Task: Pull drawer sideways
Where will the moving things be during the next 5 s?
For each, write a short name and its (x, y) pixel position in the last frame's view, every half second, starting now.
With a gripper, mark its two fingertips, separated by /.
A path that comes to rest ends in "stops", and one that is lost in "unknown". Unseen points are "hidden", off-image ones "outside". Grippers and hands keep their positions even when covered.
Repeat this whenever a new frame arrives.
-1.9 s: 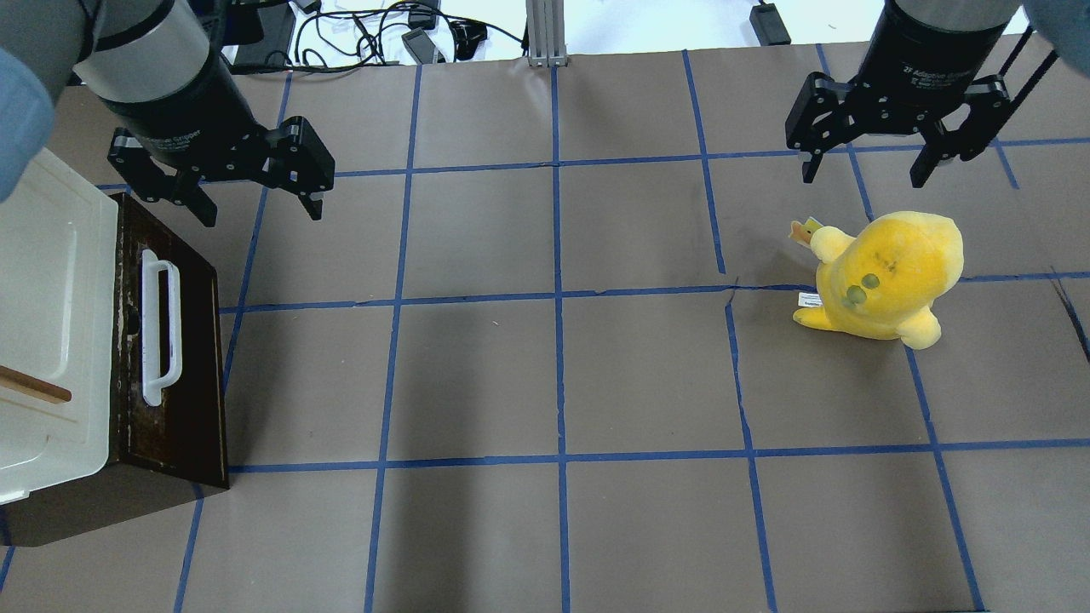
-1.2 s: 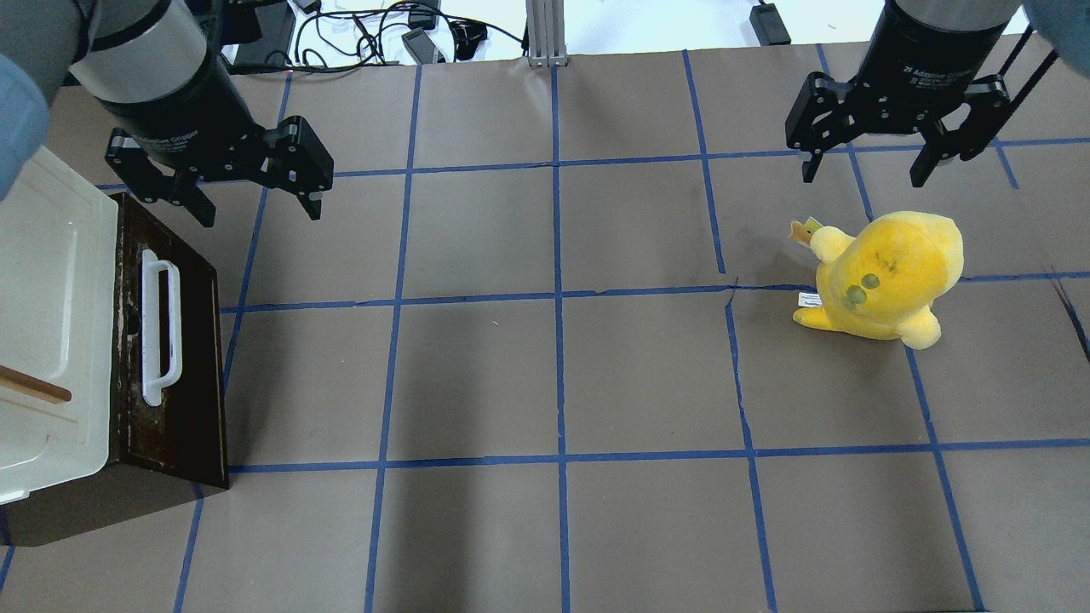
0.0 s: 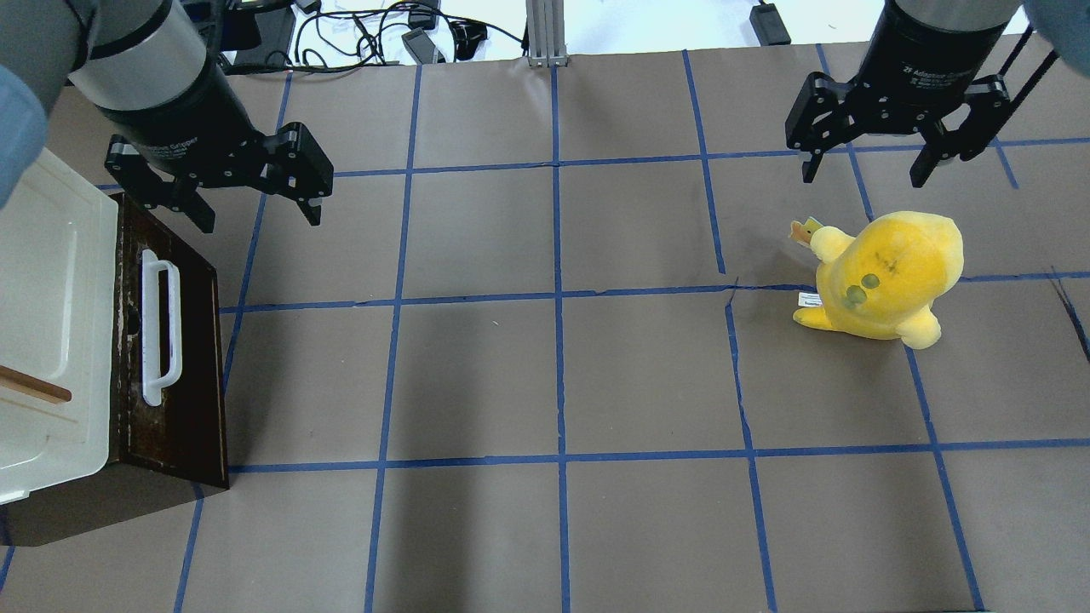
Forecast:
robot's left gripper: (219, 227)/(315, 218) (230, 239)/(323, 232) (263, 291)/(348, 288) (238, 328)/(318, 342) (185, 330)/(257, 365) (151, 304)/(213, 354) (151, 293)/(211, 338) (161, 302)/(216, 342) (155, 300)/(202, 340) (154, 303)/(195, 338) (151, 306)/(184, 333)

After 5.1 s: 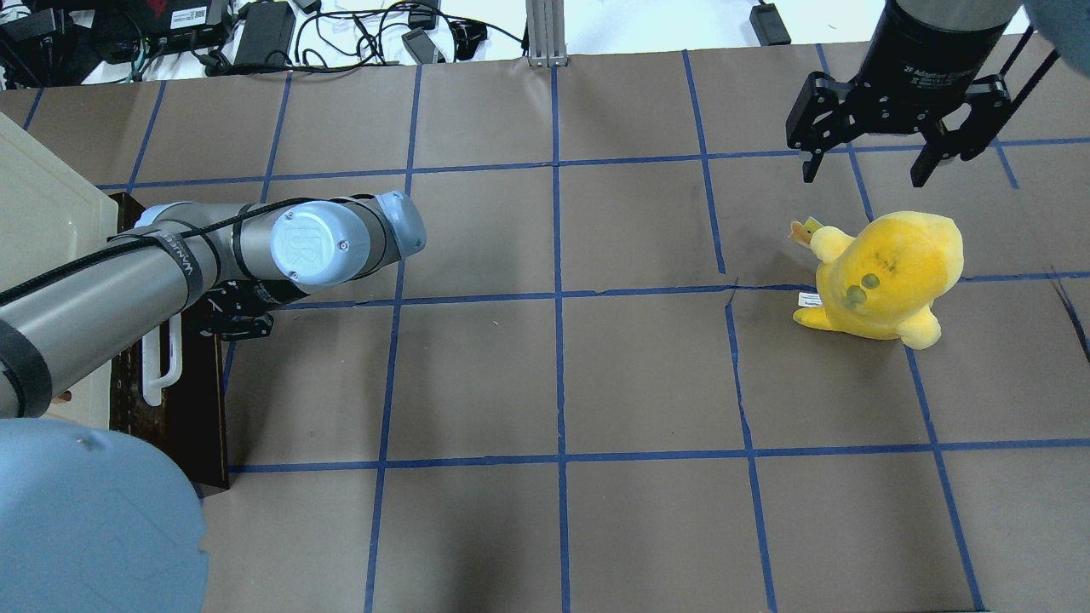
dark wooden drawer with white handle: (102, 341) (103, 340) (105, 339) (110, 338) (118, 336) (131, 334) (141, 334) (147, 333) (153, 332) (160, 331) (163, 330)
robot's left gripper: (151, 307)/(182, 332) (156, 315)/(172, 328) (160, 314)/(175, 327) (170, 310)/(185, 323) (181, 307)/(195, 320) (191, 305)/(205, 319) (202, 304)/(215, 317) (210, 302)/(223, 316) (219, 301)/(232, 315) stops

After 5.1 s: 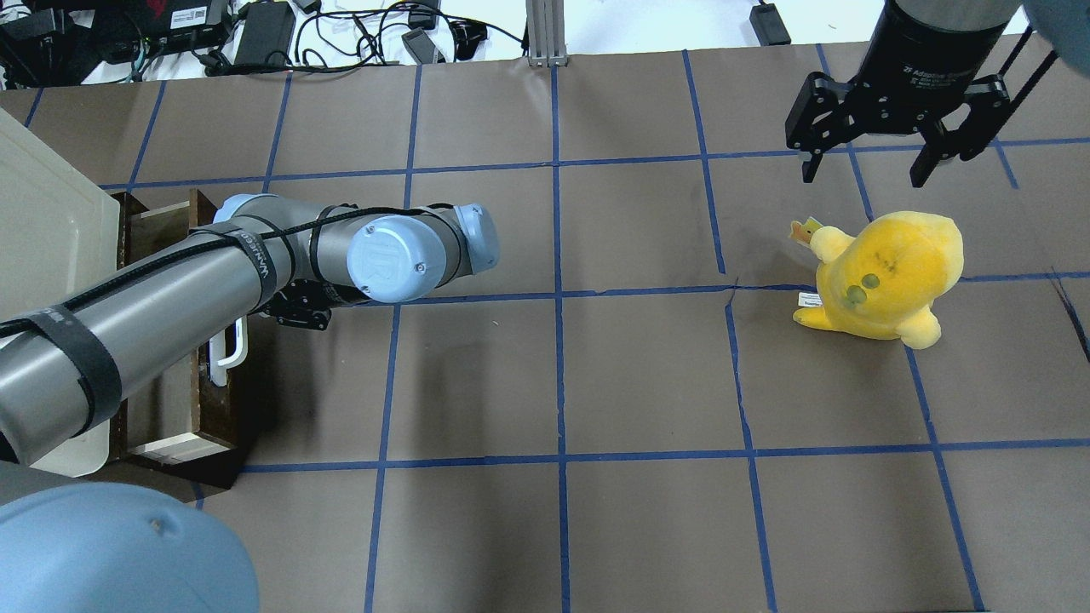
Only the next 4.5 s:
robot's left gripper: (226, 295)/(239, 309) (230, 295)/(243, 308) (239, 295)/(252, 309) (246, 295)/(258, 309) (247, 290)/(260, 306) (243, 274)/(284, 312) (277, 289)/(329, 311) (303, 306)/(368, 311) (293, 278)/(362, 271) (301, 257)/(369, 245)

